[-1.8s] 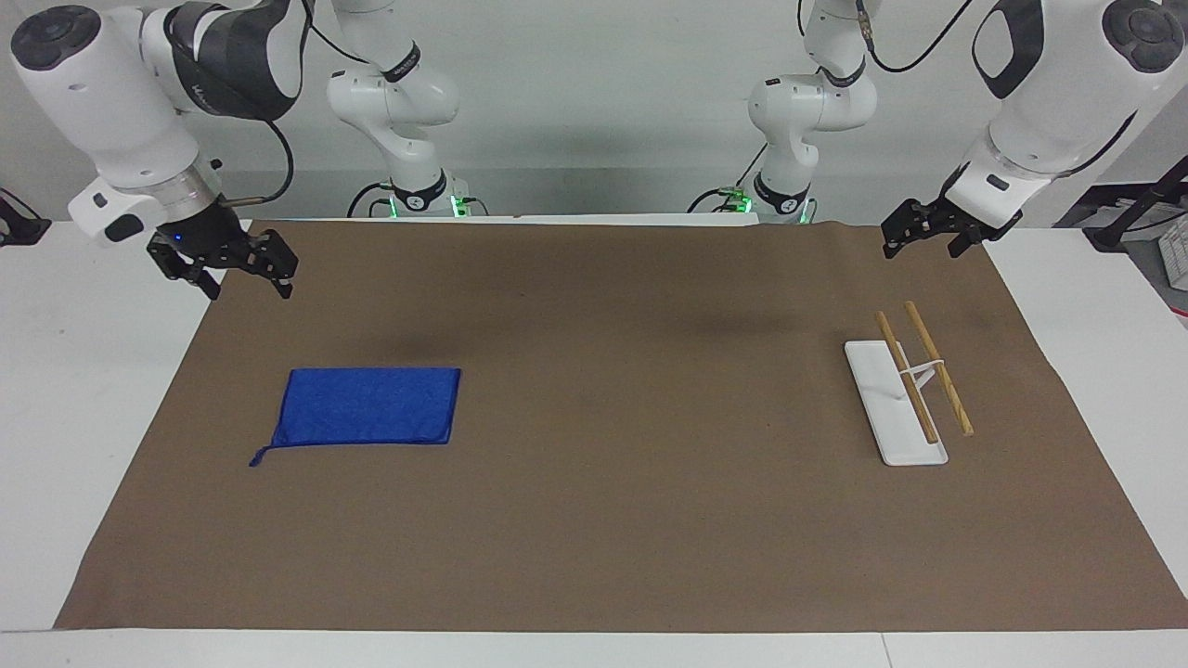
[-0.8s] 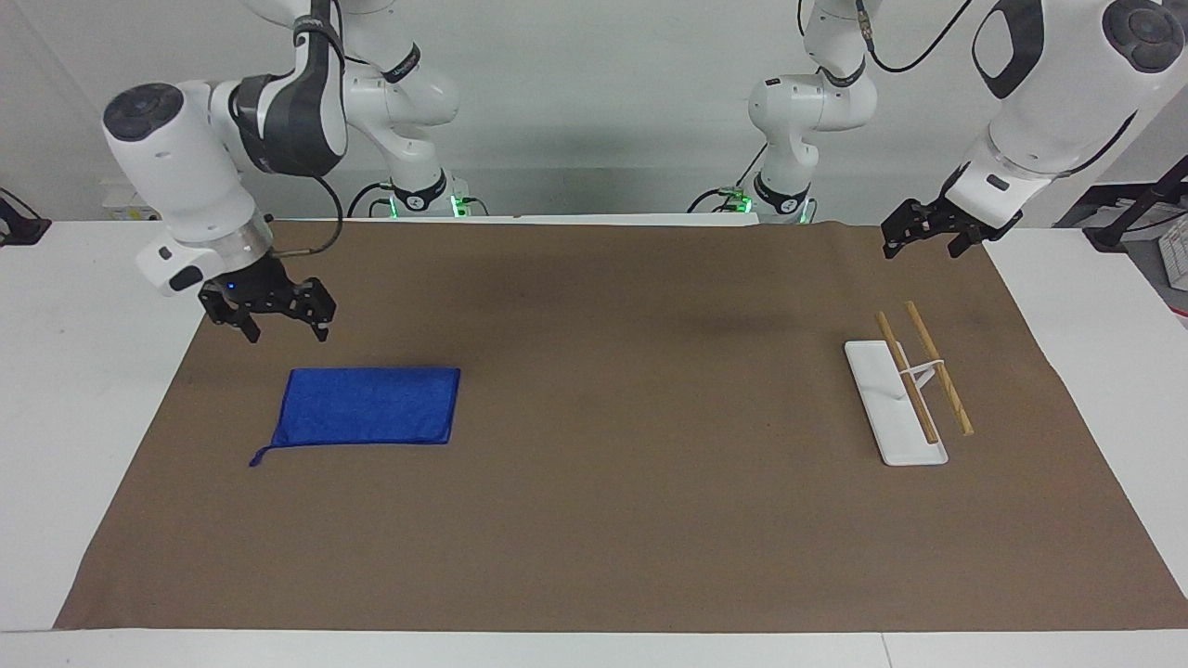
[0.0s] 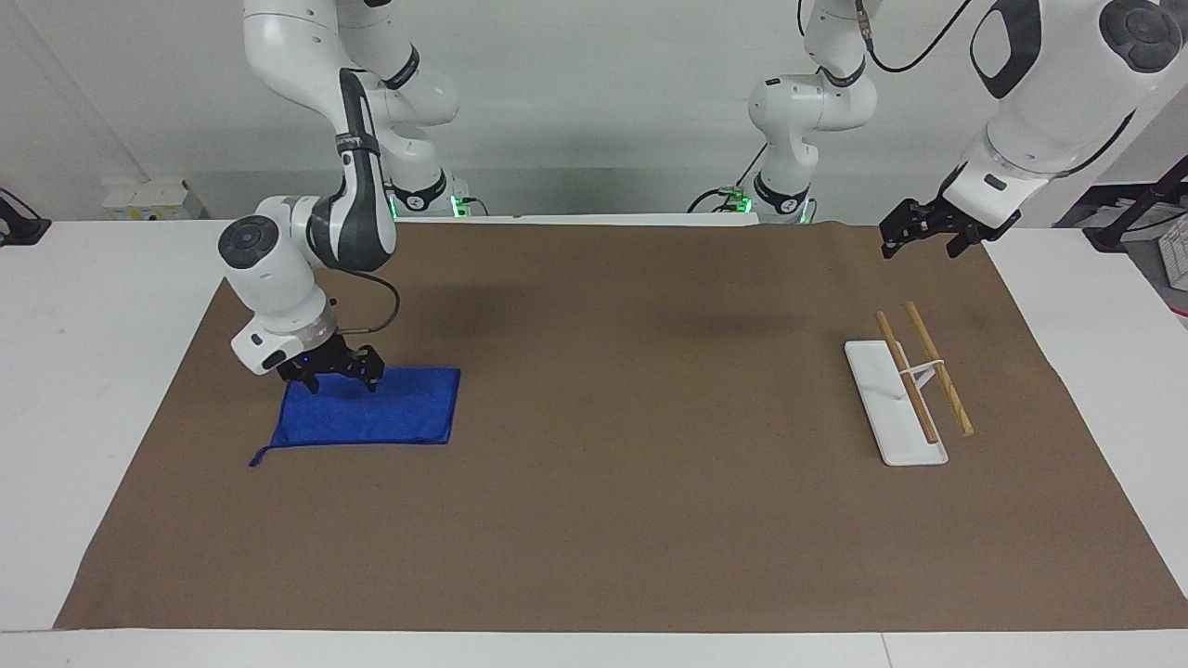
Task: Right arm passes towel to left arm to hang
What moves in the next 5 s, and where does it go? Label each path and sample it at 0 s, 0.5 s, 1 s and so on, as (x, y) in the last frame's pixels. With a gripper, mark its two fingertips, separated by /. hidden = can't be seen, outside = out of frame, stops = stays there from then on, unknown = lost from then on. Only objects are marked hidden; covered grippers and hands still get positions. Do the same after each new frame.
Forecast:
blue towel: (368, 406) (368, 406) (368, 406) (368, 408) (371, 404) (427, 391) (537, 359) (670, 324) (770, 291) (796, 269) (796, 269)
robot's left gripper: (889, 254)/(950, 252) (889, 254)/(950, 252) (889, 254)/(950, 252) (890, 254)/(950, 252) (891, 254)/(952, 252) (891, 255)/(950, 252) (881, 265)/(920, 244) (874, 305)/(874, 263) (841, 333)/(823, 288) (838, 330)/(820, 288) (827, 321)/(820, 304)
robot's right gripper: (318, 390)/(371, 389) (326, 403)/(377, 400) (331, 409)/(379, 404) (346, 410)/(366, 409) (354, 404)/(361, 404) (415, 376)/(421, 378) (527, 344)/(531, 347) (668, 319)/(671, 322) (766, 269)/(770, 272) (780, 259)/(784, 262) (781, 259)/(784, 262)

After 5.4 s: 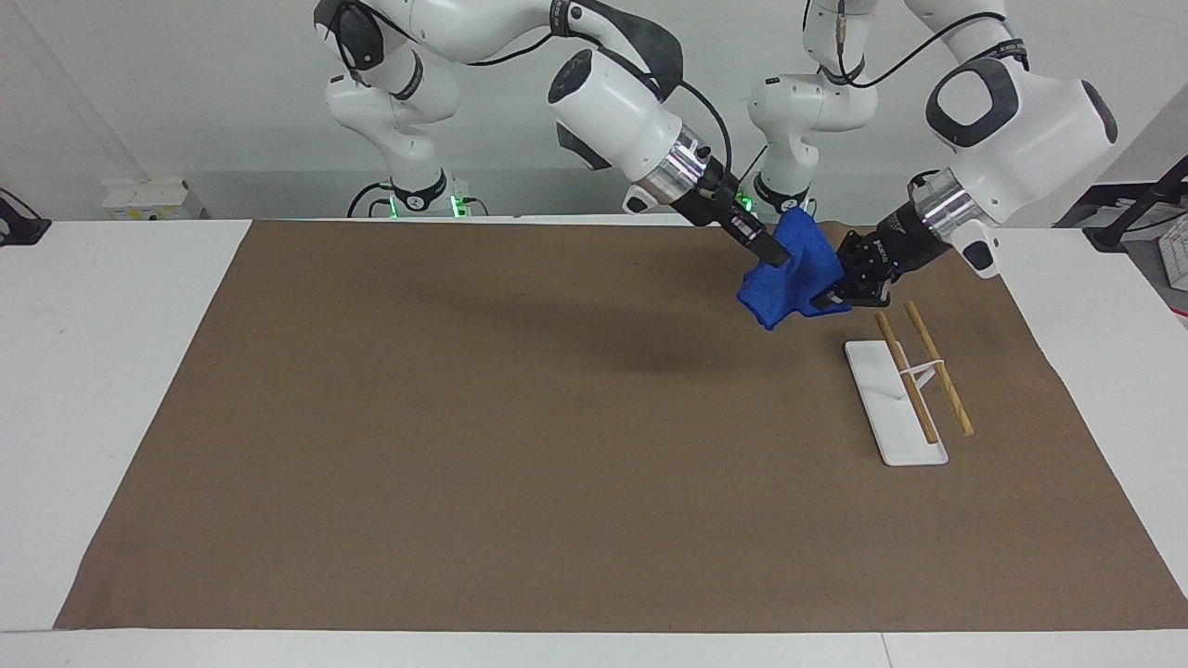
blue towel: (794, 269) (794, 271) (793, 278) (848, 348) (827, 320) (850, 342) (872, 365) (896, 369) (937, 371) (949, 375) (950, 379)
robot's left gripper: (816, 305)/(816, 304) (818, 305)/(818, 304) (824, 304)/(823, 303) (848, 306)/(848, 305) (856, 311)/(855, 310) (886, 330)/(885, 329) (898, 351)/(898, 351) (932, 359)/(931, 359) (983, 355)/(983, 354) (1035, 352)/(1034, 352) (1022, 365)/(1021, 364)
robot's right gripper: (781, 259)/(784, 262) (780, 259)/(784, 263) (769, 251)/(788, 270) (742, 266)/(780, 278) (606, 319)/(662, 321) (436, 331)/(498, 337) (268, 302)/(334, 309) (253, 290)/(321, 293) (258, 298)/(325, 301) (245, 298)/(314, 300) (245, 298)/(314, 301)

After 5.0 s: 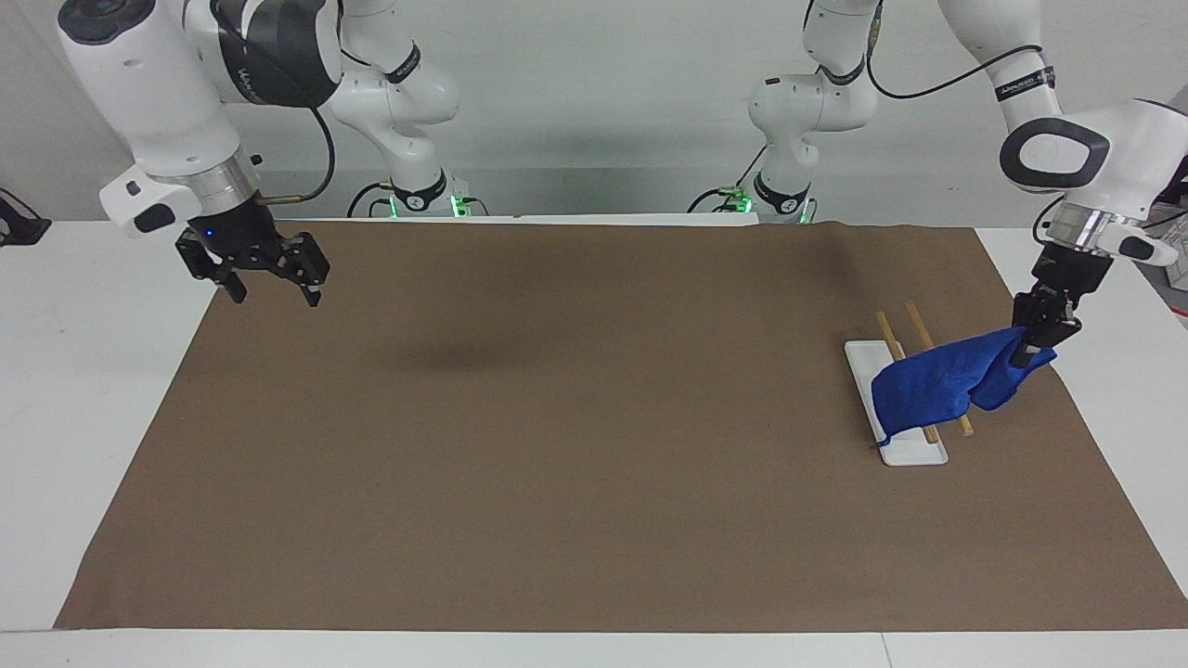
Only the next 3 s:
blue towel: (950, 379) (939, 380) (938, 381) (930, 385) (917, 395) stops
robot's left gripper: (1022, 365)/(1021, 364) (995, 365)/(994, 364) (1003, 366)/(1003, 365) (1022, 366)/(1017, 352) (1055, 317)/(1075, 290) (937, 261)/(985, 242) (924, 237)/(983, 229)
robot's right gripper: (245, 298)/(314, 301) (244, 298)/(313, 301) (244, 298)/(313, 301) (245, 298)/(314, 301) (221, 292)/(288, 298) (209, 290)/(275, 297) (210, 290)/(275, 298)

